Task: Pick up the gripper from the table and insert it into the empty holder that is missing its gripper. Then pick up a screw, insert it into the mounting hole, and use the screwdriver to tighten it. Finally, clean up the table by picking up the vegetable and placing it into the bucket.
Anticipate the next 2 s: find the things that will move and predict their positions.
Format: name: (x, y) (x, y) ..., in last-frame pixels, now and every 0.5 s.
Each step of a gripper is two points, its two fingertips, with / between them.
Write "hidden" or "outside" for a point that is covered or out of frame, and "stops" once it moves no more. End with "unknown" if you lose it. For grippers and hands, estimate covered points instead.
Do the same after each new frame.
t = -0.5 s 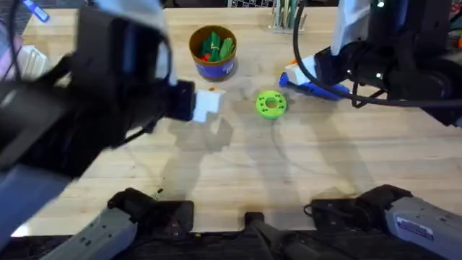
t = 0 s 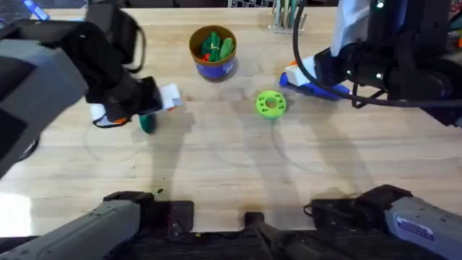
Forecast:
dark green toy vegetable: (147, 120) (146, 121) (146, 117) (172, 83) (198, 50)
left gripper: (173, 109)/(121, 121) (149, 112)/(118, 124) (152, 112)/(137, 115) (179, 78)/(164, 81) (206, 44)/(191, 47)

